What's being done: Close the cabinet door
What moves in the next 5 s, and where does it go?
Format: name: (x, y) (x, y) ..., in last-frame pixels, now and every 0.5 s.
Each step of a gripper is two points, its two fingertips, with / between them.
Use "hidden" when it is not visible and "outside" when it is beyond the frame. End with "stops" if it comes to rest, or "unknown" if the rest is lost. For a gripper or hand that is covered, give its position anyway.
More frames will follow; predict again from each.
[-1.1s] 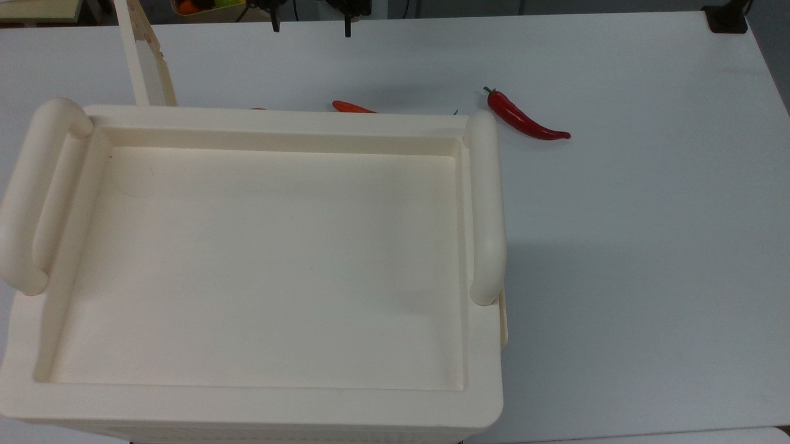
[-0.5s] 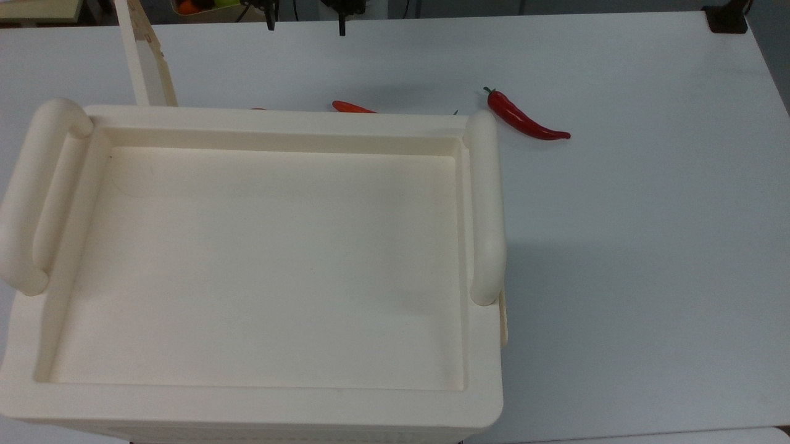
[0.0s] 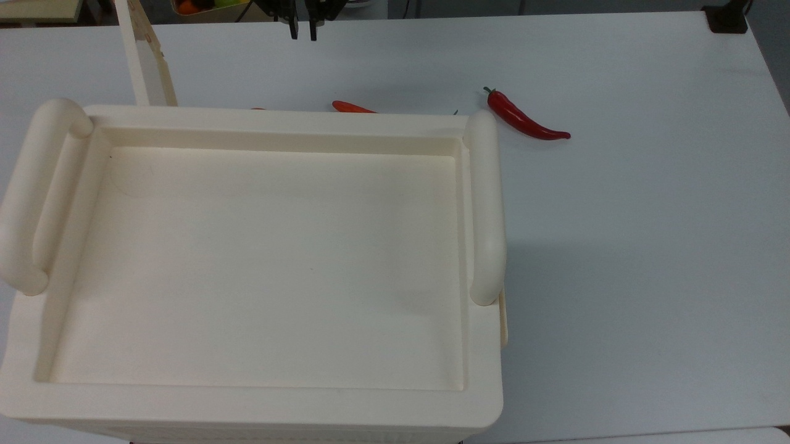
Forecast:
cream cabinet door: (151, 72) (151, 72) (151, 72) (151, 72) (151, 72) (204, 72) (299, 89) hidden hidden hidden hidden
black robot gripper: (294, 38)/(314, 39) (263, 24)/(269, 26) outside outside (86, 33)/(93, 32) (157, 56)/(162, 56) (211, 104)/(217, 103) (215, 118)/(221, 118) (240, 114)/(247, 114) (289, 80)/(296, 80) (279, 36)/(308, 37)

